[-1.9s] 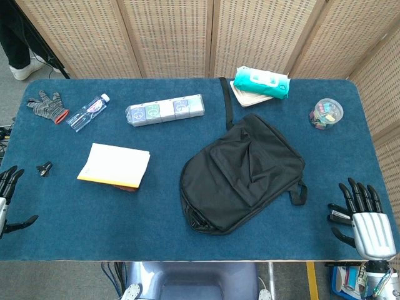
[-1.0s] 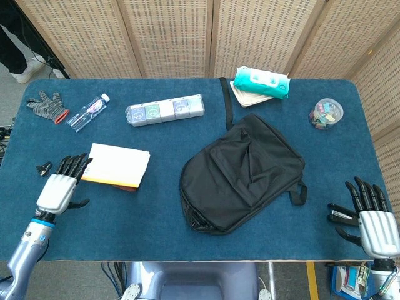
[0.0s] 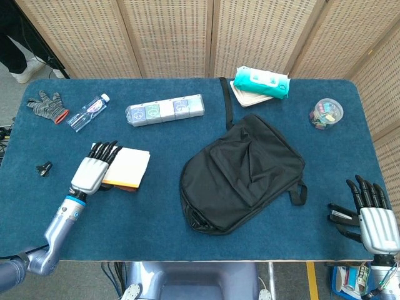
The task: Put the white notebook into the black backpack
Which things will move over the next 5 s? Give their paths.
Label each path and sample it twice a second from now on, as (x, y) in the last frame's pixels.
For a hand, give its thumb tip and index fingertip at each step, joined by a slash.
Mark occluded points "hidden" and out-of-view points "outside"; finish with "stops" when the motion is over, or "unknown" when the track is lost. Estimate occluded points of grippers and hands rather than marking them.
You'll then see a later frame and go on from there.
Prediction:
white notebook with yellow spine: (114, 166) (114, 163) (115, 161) (115, 154) (111, 140) (103, 132) (97, 127) (95, 127) (92, 126) (90, 128) (97, 134)
black backpack: (241, 174) (241, 174) (241, 174) (241, 174) (241, 174) (241, 174) (241, 174) (241, 174) (241, 174) (241, 181) (233, 185)
left robot hand: (114, 185)/(122, 147) (113, 180)/(122, 147) (113, 176)/(118, 166) (110, 164)/(112, 159) (109, 149)/(111, 144) (102, 142)/(103, 137) (94, 137)/(95, 133) (91, 137)/(92, 133) (88, 137)/(88, 132) (85, 138)/(86, 134) (86, 146)/(87, 141)
right robot hand: (337, 226)/(348, 180) (337, 224)/(348, 179) (335, 226)/(345, 180) (301, 227)/(301, 179) (252, 224)/(242, 179) (221, 226)/(208, 188) (210, 232)/(198, 197) (210, 219)/(200, 193) (211, 206)/(206, 194) (211, 206)/(208, 199) (205, 197)/(201, 191)

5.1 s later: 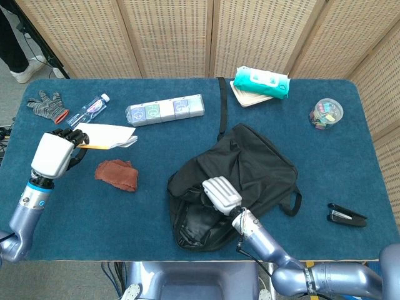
white notebook with yellow spine: (99, 136) (114, 153) (130, 182) (169, 210) (201, 221) (219, 222) (223, 213) (218, 206) (214, 204) (207, 203) (203, 204)
black backpack: (231, 186) (229, 185) (229, 182) (229, 182) (230, 180) (226, 178) (224, 182) (224, 186) stops
left robot hand: (86, 148)/(88, 143) (92, 167)/(96, 159) (105, 194)/(110, 186) (147, 216)/(151, 212) (184, 226)/(191, 224) (208, 222)/(212, 219) (215, 211)/(220, 208) (216, 200)/(222, 195) (210, 197)/(216, 192) (199, 198)/(205, 193) (196, 200)/(209, 191)
right robot hand: (203, 195)/(199, 188) (202, 177)/(199, 170) (218, 166)/(217, 154) (216, 172)/(214, 157) (214, 180)/(211, 163) (212, 194)/(206, 176) (211, 197)/(205, 176) (213, 197)/(208, 176) (218, 189)/(214, 168) (224, 179)/(221, 159) (228, 174)/(226, 155)

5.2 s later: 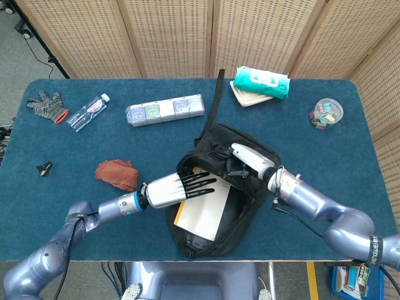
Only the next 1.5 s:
left robot hand: (196, 200)/(214, 190) (165, 195)/(183, 175) (117, 176)/(121, 141) (71, 172)/(58, 126)
right robot hand: (229, 173)/(227, 154) (230, 176)/(227, 156) (227, 196)/(218, 162) (242, 207)/(233, 160)

